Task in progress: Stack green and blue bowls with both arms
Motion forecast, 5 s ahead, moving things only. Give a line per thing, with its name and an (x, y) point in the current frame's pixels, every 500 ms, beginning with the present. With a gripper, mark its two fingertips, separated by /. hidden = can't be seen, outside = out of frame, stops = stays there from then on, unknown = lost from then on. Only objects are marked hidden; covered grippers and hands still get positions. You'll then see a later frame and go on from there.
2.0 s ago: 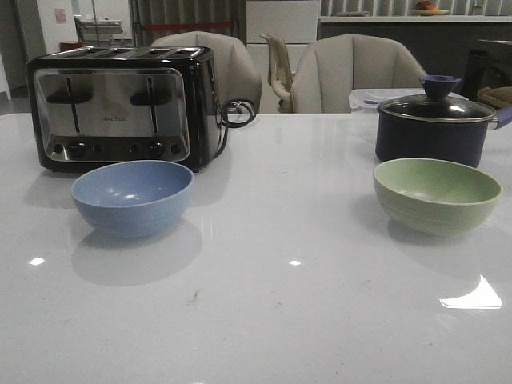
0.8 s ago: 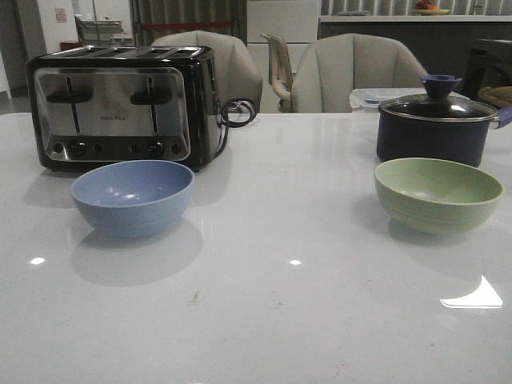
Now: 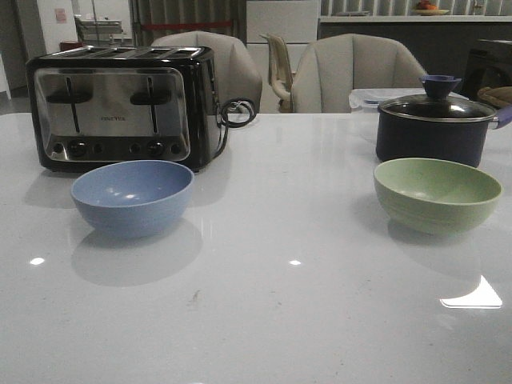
green bowl: (438, 196) (438, 196) (438, 196) (438, 196) (437, 194) (434, 173) (317, 151) (270, 197) (244, 245) (238, 256) (238, 256)
robot's right gripper: outside outside outside outside (471, 203)/(502, 205) (474, 190)/(491, 192) (363, 134)/(378, 133) (279, 237)/(293, 233) (264, 191)/(297, 186) (352, 19)/(391, 17) outside

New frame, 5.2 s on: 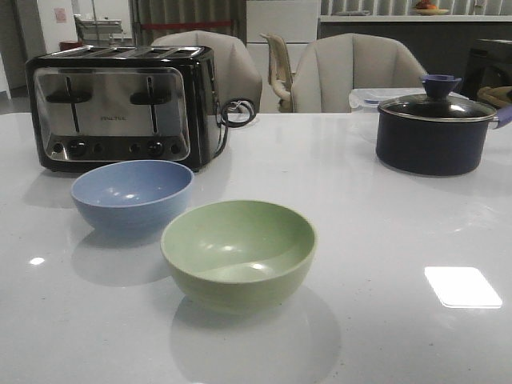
blue bowl: (132, 198) (132, 198) (130, 198) (124, 199) (144, 137) (197, 158) (240, 232) stops
robot's left gripper: outside outside/(30, 143) (56, 189)/(103, 190) (80, 208)/(92, 208) (80, 124)/(90, 124) (189, 147)/(199, 149) (199, 209)/(218, 216) (159, 77)/(203, 83) outside outside outside

